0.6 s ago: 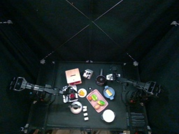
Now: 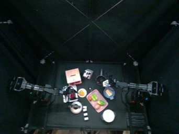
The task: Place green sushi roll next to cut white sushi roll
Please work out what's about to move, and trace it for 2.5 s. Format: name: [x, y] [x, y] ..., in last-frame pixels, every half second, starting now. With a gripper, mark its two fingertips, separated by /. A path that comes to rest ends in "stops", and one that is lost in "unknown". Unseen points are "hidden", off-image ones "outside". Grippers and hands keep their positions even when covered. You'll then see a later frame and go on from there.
robot's right gripper: [101, 83]/[105, 82] [94, 99]/[97, 96] [92, 110]/[95, 107] [90, 114]/[94, 110] stops

